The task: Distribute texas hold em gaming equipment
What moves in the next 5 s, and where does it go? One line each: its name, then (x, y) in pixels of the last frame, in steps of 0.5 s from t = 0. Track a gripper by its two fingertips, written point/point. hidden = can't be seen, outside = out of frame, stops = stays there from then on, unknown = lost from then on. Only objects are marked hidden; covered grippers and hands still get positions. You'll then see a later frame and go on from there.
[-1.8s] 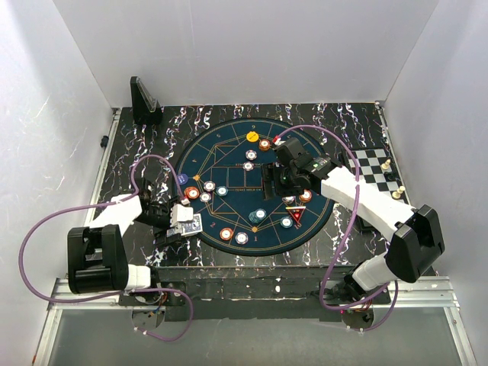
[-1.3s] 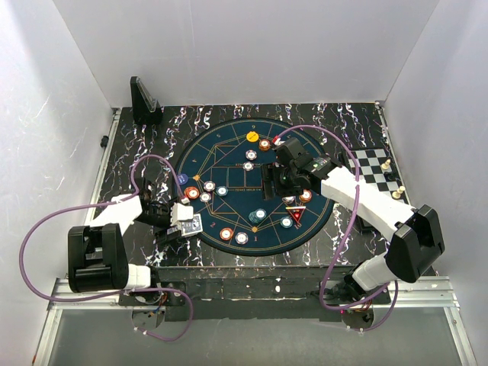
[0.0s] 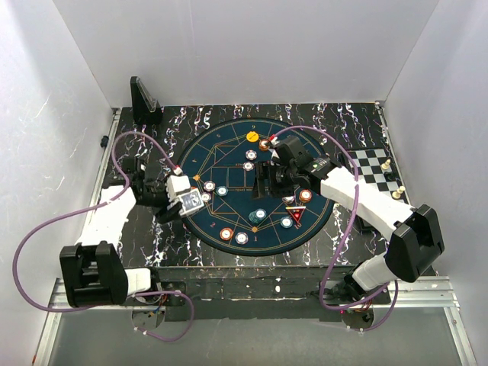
deck of blue-backed cards: (190, 203) (199, 188) (206, 189) (209, 187) (207, 186) (206, 185) (207, 184) (208, 184) (209, 185) (211, 190) (213, 192)
blue-backed playing card: (190, 202) (199, 186) (206, 186) (209, 184) (207, 183) (206, 181) (207, 180) (208, 181) (209, 181) (211, 187) (213, 190)
robot's left gripper: (178, 202)/(182, 217) (190, 190)/(193, 205) (197, 188)/(199, 204) (200, 184)/(203, 199) (201, 180)/(204, 196) (197, 176)/(203, 201) (196, 178)/(203, 202) (200, 187)/(203, 203) (201, 186)/(203, 202) (200, 194)/(202, 209) (200, 197)/(201, 212)
robot's right gripper: (251, 197)/(270, 197) (224, 180)/(236, 185) (206, 186)/(218, 192) (200, 185)/(207, 190) (202, 188)/(204, 190) (203, 190)/(205, 192) (204, 190)/(207, 193) (204, 190)/(206, 192) (200, 188)/(208, 195) (213, 184)/(222, 192) (209, 191)/(219, 197)

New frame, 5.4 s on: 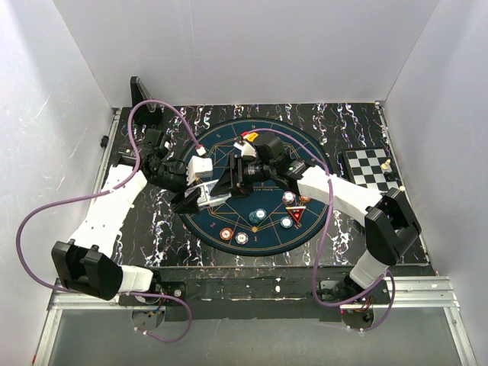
blue-backed playing card: (214, 191) (217, 191) (222, 189) (226, 187) (230, 184) (243, 168) (224, 168) (208, 168) (206, 168) stops
blue-backed playing card: hidden hidden (217, 194) (217, 194) (217, 194) (217, 194) (217, 189) (216, 184) stops
robot's right gripper: (212, 192)/(220, 197) (216, 191)/(223, 195) (225, 188)/(232, 193) (230, 185)/(236, 189) (236, 184)/(236, 185) (247, 167)/(247, 167) (224, 140)/(224, 140) (204, 169)/(204, 169) (202, 162)/(211, 170) (208, 160)/(223, 167) (233, 146)/(246, 158)

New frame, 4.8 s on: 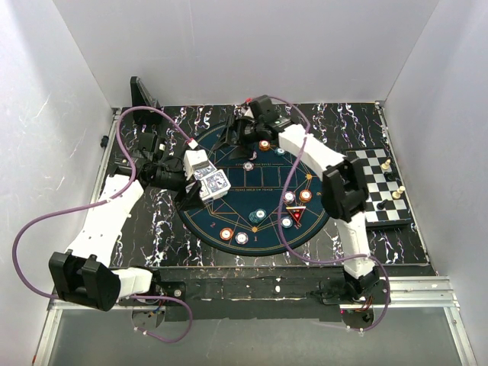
robot's left gripper: (201, 191)/(205, 206) (201, 192)/(205, 206) (201, 192)/(206, 206) (202, 190)/(206, 205) (202, 190)/(207, 204) (204, 188)/(208, 201) (207, 185)/(212, 197) (206, 183)/(212, 197) (203, 181)/(210, 203) (206, 185)/(211, 203) (207, 187)/(211, 203)
robot's right gripper: (215, 148)/(230, 157) (229, 159)/(241, 169) (212, 181)/(226, 189) (213, 182)/(223, 189) (217, 183)/(225, 188) (222, 181)/(230, 186) (216, 175)/(223, 185) (215, 180)/(217, 183) (213, 184)/(215, 187) stops

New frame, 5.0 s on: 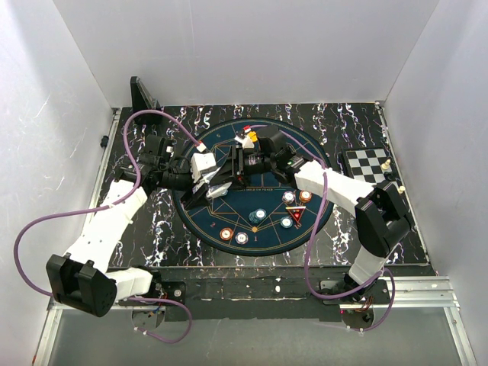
blue-backed playing card: (218, 180) (218, 181) (220, 181) (227, 178) (249, 156) (270, 134) (263, 142) (259, 142) stops
robot's right gripper: (210, 182)/(216, 188) (213, 183)/(221, 189) (220, 181)/(225, 185) (228, 177)/(231, 179) (246, 164)/(246, 164) (270, 135)/(270, 135) (264, 138)/(265, 141) (263, 150)/(269, 157) (253, 147)/(265, 160) (216, 185)/(230, 192) (208, 188)/(219, 194)

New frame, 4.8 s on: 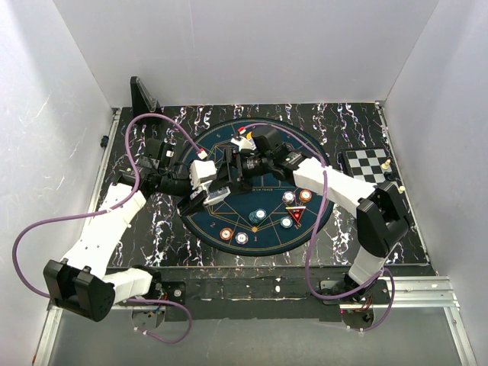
blue-backed playing card: (214, 188) (217, 187) (221, 185) (226, 183) (234, 179) (243, 176) (255, 176) (267, 193) (270, 197) stops
robot's right gripper: (209, 188)/(223, 195) (212, 190)/(219, 194) (221, 186)/(228, 191) (228, 181)/(234, 185) (234, 179)/(237, 181) (246, 178)/(246, 178) (259, 171)/(259, 171) (269, 195)/(269, 195) (271, 197)/(272, 198) (272, 196)/(282, 201) (261, 178)/(279, 185)

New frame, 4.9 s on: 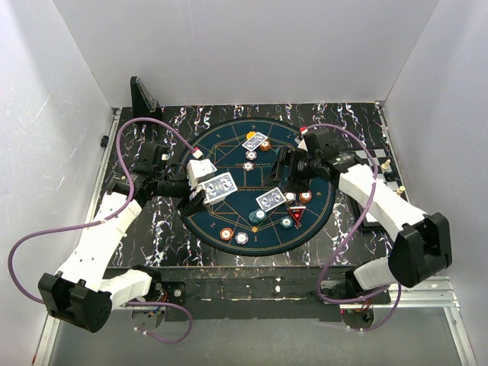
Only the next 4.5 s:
blue-backed playing card: (220, 185) (220, 185) (220, 185) (219, 185) (219, 180) (221, 180) (223, 181) (226, 180) (230, 178) (233, 177)
robot's right gripper: (264, 182)/(282, 190) (228, 182)/(244, 187) (213, 188)/(227, 193) (216, 188)/(225, 192) (220, 182)/(228, 186) (224, 180)/(237, 185) (221, 166)/(234, 173) (217, 175)/(227, 180) (225, 173)/(233, 177) (233, 170)/(237, 172)

